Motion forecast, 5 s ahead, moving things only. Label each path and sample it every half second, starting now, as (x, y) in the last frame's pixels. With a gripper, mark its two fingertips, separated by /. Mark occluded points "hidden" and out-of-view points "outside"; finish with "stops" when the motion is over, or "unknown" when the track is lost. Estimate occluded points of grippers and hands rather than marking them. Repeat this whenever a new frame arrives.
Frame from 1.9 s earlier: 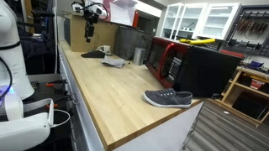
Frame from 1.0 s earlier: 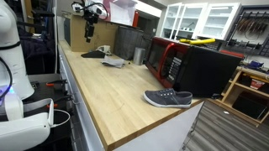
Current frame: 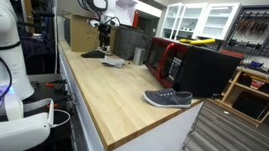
grey cloth: (113, 62) (113, 62) (113, 62) (113, 63) (113, 63) (114, 64) (115, 63) (116, 67) (116, 74) stops
gripper: (105, 51)/(101, 47) (111, 57)/(106, 54) (115, 61)/(110, 58) (117, 64)/(113, 61) (116, 65)/(114, 64) (118, 66)/(117, 66) (121, 63)/(119, 63) (125, 61)/(119, 61) (125, 55)/(114, 54) (125, 54)/(117, 51) (124, 57)/(119, 52)

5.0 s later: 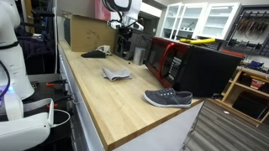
gripper: (124, 57)/(119, 52) (122, 58)/(118, 53) (119, 71)/(115, 64) (115, 81)/(110, 72) (113, 81)/(111, 75) (115, 76)/(114, 76) (119, 68)/(119, 68) (112, 62)/(112, 62) (106, 62)/(106, 61) (105, 64)/(104, 64) (107, 61)/(106, 61)

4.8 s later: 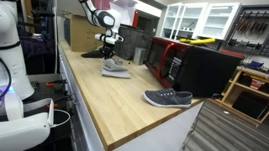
gripper: (106, 63)/(105, 63) (109, 61)/(107, 60) (115, 56)/(107, 54) (123, 54)/(113, 51) (131, 61)/(122, 56) (129, 68)/(124, 62) (128, 71)/(126, 68) (127, 70)/(127, 70) (128, 69)/(127, 64) (128, 69)/(126, 62) (125, 72)/(124, 66)

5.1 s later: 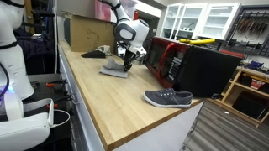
grey cloth: (114, 69) (113, 68) (113, 68) (111, 67) (107, 64) (102, 65) (99, 67) stops
gripper: (125, 71)/(124, 67) (128, 67)/(127, 67) (123, 65)/(123, 65) (109, 58)/(109, 57) (95, 52)/(95, 52) (80, 48)/(79, 45) (79, 46)/(76, 36) (94, 54)/(91, 44) (97, 64)/(94, 55) (94, 66)/(92, 57) (87, 67)/(86, 57)

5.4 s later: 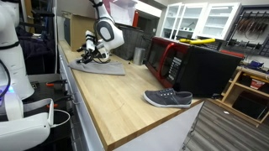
grey cloth: (98, 67) (96, 67) (96, 67) (96, 67) (96, 67) (96, 67) (96, 67) (97, 68) (102, 69) (106, 70) (111, 72)
gripper: (78, 62)/(78, 52) (76, 57)/(75, 46) (100, 61)/(96, 52) (117, 67)/(112, 60) (124, 70)/(119, 65) (127, 73)/(122, 67) (126, 77)/(122, 70) (124, 76)/(122, 72) (124, 73)/(124, 72) (134, 72)/(134, 72) (141, 74)/(141, 73)

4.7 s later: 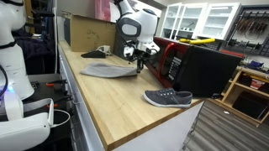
grey cloth: (108, 71) (113, 74) (113, 74) (113, 74) (113, 74) (113, 74) (113, 74) (112, 72) (111, 70) (110, 69) (109, 67)
gripper: (139, 73)/(139, 72) (141, 75)/(141, 71) (134, 71)/(132, 63) (122, 70)/(118, 63) (120, 71)/(115, 68) (120, 69)/(119, 69) (120, 70)/(120, 70) (119, 69)/(119, 69) (116, 67)/(116, 67) (113, 65)/(113, 65) (110, 64)/(110, 64)

